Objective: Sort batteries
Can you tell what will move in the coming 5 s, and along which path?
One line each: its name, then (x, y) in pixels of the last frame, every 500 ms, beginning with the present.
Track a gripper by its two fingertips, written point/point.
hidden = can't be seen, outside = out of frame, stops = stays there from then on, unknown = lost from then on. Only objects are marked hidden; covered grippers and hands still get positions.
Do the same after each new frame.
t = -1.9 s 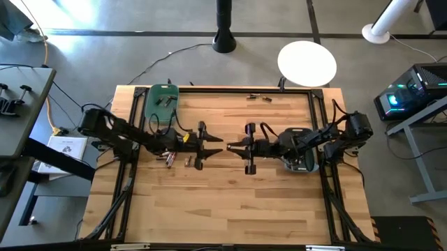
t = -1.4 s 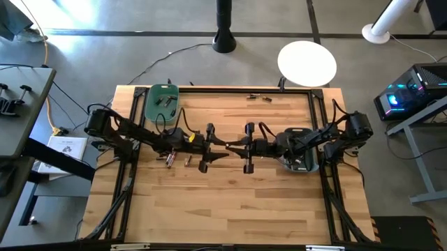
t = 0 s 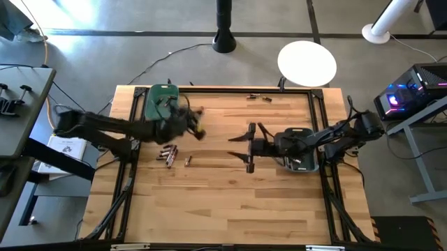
black and copper battery: (201, 110) hidden hidden hidden hidden hidden (161, 105) stops
robot's left gripper: (201, 110)/(202, 111) (168, 95)/(169, 96) (163, 106)/(165, 106) (161, 108)/(163, 110) (158, 100)/(163, 104) (181, 103)/(186, 107) (192, 159)/(195, 164) (186, 166)/(191, 169) (185, 163)/(189, 166) (187, 159)/(191, 161) (188, 151)/(192, 153)
robot's right gripper: (227, 152)/(228, 141) (226, 167)/(225, 156) stops

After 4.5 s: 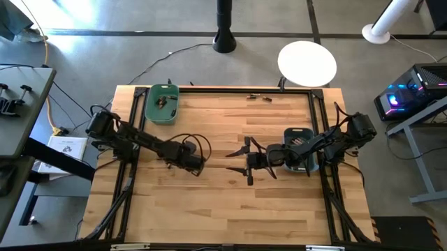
black and copper battery: hidden hidden hidden (168, 146) (168, 146) (167, 146) (167, 146) (165, 146) (158, 140) (152, 136) (148, 134)
robot's left gripper: (187, 159)/(191, 161) (188, 151)/(192, 153) (185, 145)/(191, 149) (178, 139)/(183, 146) (181, 140)/(179, 149) (183, 138)/(181, 145) (182, 137)/(179, 144) (187, 139)/(182, 146) (188, 130)/(186, 138) (174, 137)/(179, 143) (180, 140)/(181, 141)

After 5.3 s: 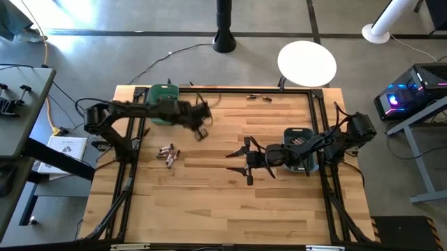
robot's left gripper: (197, 121)/(198, 122) (167, 98)/(168, 99) (167, 106)/(168, 107) (167, 108)/(169, 110) (167, 92)/(173, 97) (175, 119)/(181, 124) (152, 143)/(154, 144) (147, 139)/(147, 139) (144, 134)/(144, 134) (144, 131)/(144, 131) (155, 135)/(155, 135)

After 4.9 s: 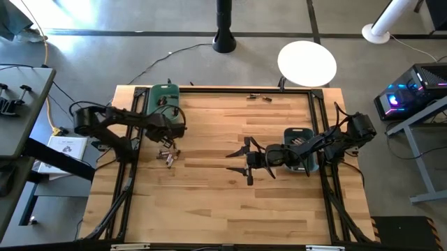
robot's left gripper: (153, 135)/(153, 135) (153, 133)/(155, 135) (152, 129)/(158, 133) (150, 125)/(156, 129) (148, 123)/(156, 128) (150, 120)/(159, 124) (152, 127)/(159, 130) (148, 126)/(156, 129) (150, 127)/(152, 128) (154, 122)/(154, 122) (157, 124)/(157, 124)

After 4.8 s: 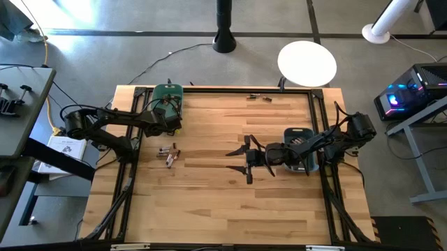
robot's left gripper: (156, 123)/(156, 123) (159, 128)/(159, 128) (165, 134)/(165, 134) (151, 130)/(151, 130) (154, 129)/(154, 129) (167, 137)/(167, 137) (180, 141)/(184, 143) (176, 140)/(182, 143) (176, 142)/(181, 144) (180, 140)/(181, 141) (185, 107)/(186, 108)

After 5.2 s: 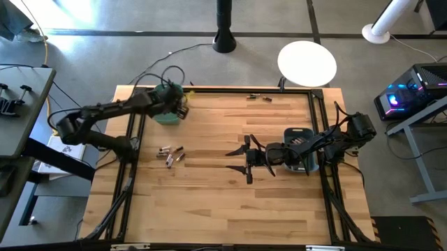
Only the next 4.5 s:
silver and black battery: (180, 158) (180, 158) (180, 158) (180, 158) (180, 158) (180, 158) (180, 158) (180, 158) (188, 155) (207, 149)
robot's left gripper: (175, 103)/(176, 104) (173, 105)/(174, 105) (174, 106)/(176, 107) (172, 100)/(176, 102) (178, 94)/(183, 98) (184, 131)/(187, 136) (168, 119)/(172, 124) (168, 119)/(172, 123) (170, 122)/(174, 126) (167, 124)/(171, 128)
robot's right gripper: (226, 166)/(225, 156) (226, 166)/(225, 156) (226, 166)/(225, 156) (226, 166)/(225, 156) (225, 163)/(225, 153) (202, 162)/(199, 152) (182, 163)/(179, 156) (184, 163)/(181, 156) (188, 156)/(188, 155) (204, 156)/(204, 155)

